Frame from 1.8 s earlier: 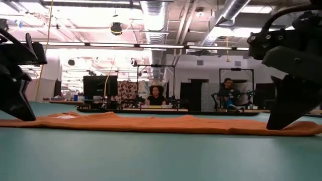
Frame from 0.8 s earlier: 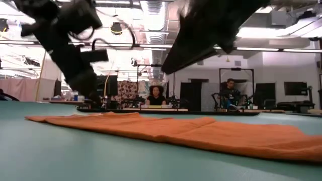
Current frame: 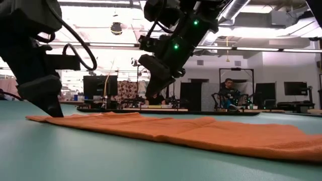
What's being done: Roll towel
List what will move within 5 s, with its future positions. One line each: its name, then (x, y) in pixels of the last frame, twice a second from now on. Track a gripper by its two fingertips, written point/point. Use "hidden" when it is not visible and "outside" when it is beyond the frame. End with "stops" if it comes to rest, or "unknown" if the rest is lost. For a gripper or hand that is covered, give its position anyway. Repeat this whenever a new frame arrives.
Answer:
orange towel: (189, 133) (189, 132) (171, 128) (171, 128) (136, 128) (110, 128) (107, 129) (104, 129) (100, 130) (94, 131) (83, 133)
left gripper: (58, 118)/(63, 117) (87, 117)/(92, 116) (119, 100)/(122, 99) (100, 69)/(104, 67) (76, 73)/(80, 70) outside outside outside outside outside outside
right gripper: (149, 99)/(146, 97) (153, 101)/(150, 99) (160, 98)/(157, 96) (221, 113)/(217, 110) (207, 129)/(201, 125) (178, 81)/(171, 75) (175, 62)/(168, 55) (174, 92)/(168, 86) (174, 118)/(168, 113) (174, 127)/(168, 121) (141, 110)/(136, 103)

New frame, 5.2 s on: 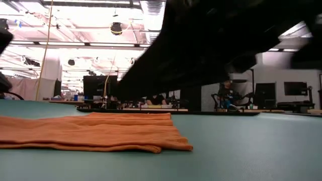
orange towel: (80, 133) (80, 133) (80, 133) (77, 130) (74, 128) (74, 124) (78, 107) (78, 111) (80, 116) (83, 119) (83, 120)
left gripper: (5, 92)/(11, 87) (24, 92)/(30, 86) (27, 94)/(33, 88) (29, 95)/(35, 89) (16, 96)/(22, 90) (2, 106)/(8, 101) outside outside outside outside outside
right gripper: (121, 101)/(114, 92) (105, 131)/(95, 118) (128, 144)/(130, 128) (146, 143)/(154, 129) (138, 138)/(143, 130) (132, 129)/(132, 123) (137, 87)/(135, 82) (150, 105)/(148, 101) (158, 117)/(156, 113) (160, 119)/(157, 117) (158, 120)/(156, 117)

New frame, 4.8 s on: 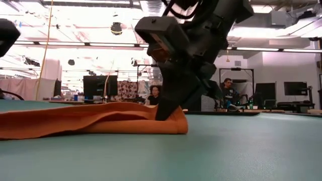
orange towel: (83, 120) (83, 119) (83, 117) (85, 118) (90, 119) (92, 121) (92, 121) (92, 122) (92, 122) (92, 124) (91, 125)
left gripper: outside outside (0, 100)/(3, 95) (5, 102)/(10, 96) (20, 97)/(26, 91) (21, 105)/(27, 99) (25, 118)/(31, 113) (28, 124)/(34, 121) (28, 124)/(34, 121) (28, 124)/(34, 121) (19, 123)/(25, 119)
right gripper: (158, 120)/(156, 117) (157, 120)/(155, 117) (155, 119)/(153, 116) (158, 119)/(155, 117) (161, 120)/(158, 118) (165, 122)/(161, 119) (164, 114)/(160, 111) (164, 103)/(160, 99) (151, 54)/(159, 61) (154, 119)/(151, 116) (156, 124)/(153, 122)

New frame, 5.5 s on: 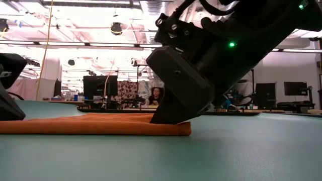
orange towel: (90, 125) (95, 131) (95, 131) (95, 131) (103, 129) (116, 128) (120, 128) (119, 128) (115, 126) (115, 121) (115, 117)
left gripper: (19, 121)/(25, 116) (29, 123)/(36, 117) (3, 99)/(10, 93) (2, 127)/(7, 123) (16, 130)/(23, 127) (39, 130)/(47, 127) (44, 130)/(51, 127) (44, 129)/(51, 125) (43, 128)/(50, 124) (26, 127)/(38, 122) (10, 121)/(23, 116)
right gripper: (154, 124)/(150, 122) (154, 120)/(150, 116) (146, 105)/(141, 97) (138, 41)/(132, 33) (184, 30)/(179, 26) (211, 58)/(203, 49) (199, 127)/(190, 113) (207, 137)/(202, 122) (198, 132)/(201, 126) (197, 113)/(197, 108) (197, 101)/(195, 97)

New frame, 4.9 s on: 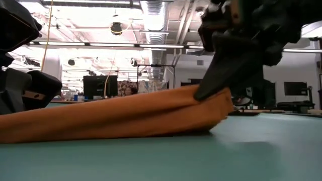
orange towel: (115, 118) (114, 115) (112, 115) (113, 113) (113, 114) (116, 116) (120, 118) (120, 116) (122, 117) stops
left gripper: (13, 126)/(28, 121) (2, 101)/(5, 98) (0, 96)/(0, 92) (0, 85)/(1, 80) (33, 96)/(40, 90) (48, 105)/(55, 100) (50, 107)/(57, 102) (49, 93)/(55, 88) (55, 115)/(62, 109) (57, 123)/(64, 119) (54, 123)/(62, 119)
right gripper: (197, 99)/(195, 95) (197, 110)/(194, 107) (192, 114)/(189, 111) (188, 114)/(185, 111) (186, 113)/(184, 110) (185, 113)/(183, 110) (185, 112)/(183, 110) (186, 114)/(184, 111) (186, 113)/(183, 111) (185, 110)/(182, 107) (183, 103)/(182, 102)

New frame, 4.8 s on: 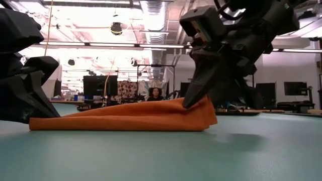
orange towel: (124, 118) (124, 118) (124, 118) (118, 122) (118, 122) (118, 122) (118, 122) (118, 122) (120, 123) (128, 124) (131, 125)
left gripper: (54, 123)/(62, 119) (54, 123)/(62, 119) (54, 123)/(62, 119) (53, 96)/(59, 92) (61, 107)/(68, 102) (59, 123)/(66, 119) stops
right gripper: (185, 107)/(183, 103) (180, 97)/(182, 99) (176, 87)/(181, 96) (177, 123)/(173, 120) (178, 124)/(174, 121) (176, 83)/(172, 77) (158, 97)/(155, 94) (164, 112)/(161, 111) (176, 114)/(173, 112) (187, 114)/(183, 112) (196, 73)/(192, 69)

